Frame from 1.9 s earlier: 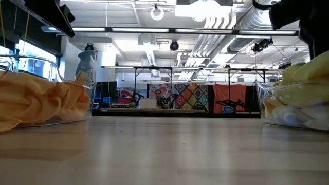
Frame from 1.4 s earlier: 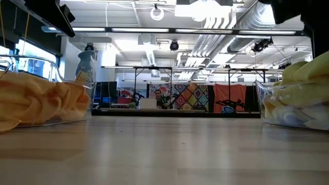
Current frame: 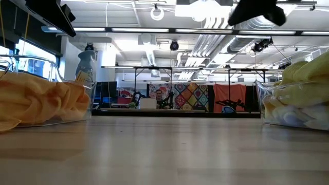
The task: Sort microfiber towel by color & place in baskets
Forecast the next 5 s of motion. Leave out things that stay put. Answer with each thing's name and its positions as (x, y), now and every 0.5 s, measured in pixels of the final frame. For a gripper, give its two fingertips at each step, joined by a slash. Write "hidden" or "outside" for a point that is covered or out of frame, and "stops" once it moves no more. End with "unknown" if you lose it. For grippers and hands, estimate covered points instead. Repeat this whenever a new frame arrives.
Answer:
yellow microfiber towel: hidden hidden hidden hidden hidden hidden hidden hidden (66, 64) (152, 69) (163, 69)
robot's left gripper: (74, 35)/(72, 34) (74, 38)/(73, 36) (79, 48)/(79, 47) (46, 37)/(46, 37) outside outside outside outside outside outside (159, 19)/(159, 19)
robot's right gripper: (230, 24)/(230, 24) (214, 56)/(214, 57) (221, 61)/(221, 61) (236, 53)/(236, 53) (240, 54)/(240, 54) (240, 54)/(240, 54) (240, 54)/(240, 54) (238, 53)/(238, 53) outside outside/(182, 2) (178, 1)/(183, 15)

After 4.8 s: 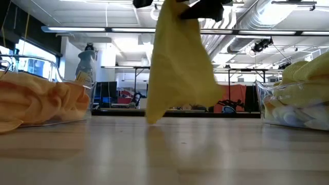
yellow microfiber towel: (180, 66) (153, 69) (184, 59) (210, 58) (261, 55) (305, 54) (309, 59) (304, 64) (304, 79) (301, 64) (301, 76)
robot's left gripper: (178, 3)/(178, 3) (168, 14)/(168, 14) (179, 5)/(179, 5) outside (147, 13)/(148, 10) (127, 26)/(129, 22) (128, 25)/(130, 22) (126, 22)/(128, 18) (124, 19)/(126, 15) (123, 13)/(125, 8) (113, 4)/outside
robot's right gripper: (178, 2)/(181, 17) (173, 14)/(180, 25) (174, 34)/(177, 38) (206, 32)/(207, 32) (285, 32)/(285, 32) outside outside (319, 96)/(319, 96) (316, 102)/(313, 103) (313, 55)/(309, 61) (312, 86)/(306, 88)

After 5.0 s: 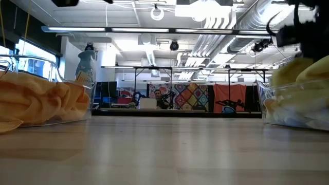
yellow microfiber towel: (301, 76) (304, 75) (303, 66) stops
orange microfiber towel: (5, 125) (5, 125) (5, 125) (12, 110) (28, 72) (75, 36) (73, 33) (50, 53) (46, 68) (47, 75) (49, 81)
robot's left gripper: (113, 4)/outside (68, 18)/(72, 13) outside outside outside outside outside (37, 19)/(37, 19) (40, 73)/(40, 73) (52, 95)/(51, 95) (58, 78)/(56, 77)
robot's right gripper: (312, 86)/(306, 88) (319, 79)/(312, 81) (315, 35)/(309, 41) (302, 28)/(297, 35) (287, 26)/(284, 33) (261, 28)/(260, 34) (247, 46)/(249, 52) (226, 33)/(230, 41) (212, 21)/(217, 31) (209, 18)/(215, 28) (210, 19)/(215, 29)

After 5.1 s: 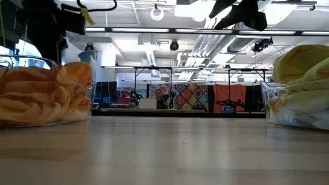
robot's left gripper: (60, 72)/(57, 71) (61, 68)/(59, 67) (63, 65)/(61, 64) (73, 72)/(70, 73) (70, 82)/(66, 82) (91, 40)/(90, 36) (108, 26)/(106, 17) (100, 46)/(97, 37) (69, 54)/(62, 49) (65, 40)/(56, 35) (64, 40)/(56, 34)
robot's right gripper: (210, 19)/(215, 29) (210, 19)/(215, 29) (210, 19)/(216, 29) (210, 20)/(215, 30) (210, 21)/(215, 30) (210, 20)/(215, 30) (212, 19)/(217, 29) outside outside outside outside

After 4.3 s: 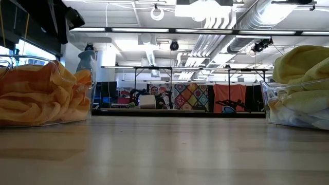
orange microfiber towel with white tag: hidden hidden hidden hidden (257, 83) (179, 39) (153, 6) (141, 14) (130, 22) (73, 35) (33, 45)
robot's left gripper: (65, 45)/(56, 40) (64, 40)/(55, 34) (69, 36)/(62, 29) (79, 33)/(73, 26) (96, 24)/(93, 16) (128, 2)/outside (149, 2)/outside (151, 3)/(151, 0) (145, 11)/(145, 11) (49, 27)/(49, 26) (29, 63)/(29, 63)
robot's right gripper: (299, 8)/(300, 8) outside outside outside (242, 82)/(243, 82) (177, 37)/(178, 38) outside outside outside/(160, 3) (185, 24)/(194, 27) (168, 29)/(180, 34)

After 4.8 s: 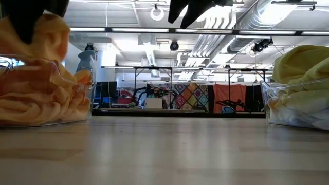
orange microfiber towel: (49, 82) (48, 85) (48, 87) (48, 89) (48, 92) (48, 92) (48, 91) (48, 93) (48, 96) stops
orange microfiber towel with white tag: (32, 44) (35, 48) (39, 52) (41, 58) (39, 67) (41, 69) (49, 64) (53, 67) (46, 76) (45, 73) (44, 71)
robot's left gripper: (30, 42)/(30, 42) (31, 86)/(29, 85) (31, 65)/(23, 60) (25, 43)/(19, 37) (29, 54)/(25, 51) (24, 84)/(21, 84) (41, 45)/(40, 42) (52, 75)/(50, 74) (33, 97)/(32, 96) (41, 59)/(40, 55) (51, 55)/(52, 52)
robot's right gripper: (173, 25)/(184, 29) (165, 33)/(178, 38) (166, 36)/(179, 39) (167, 37)/(179, 40) (167, 37)/(179, 40) (166, 36)/(179, 40) stops

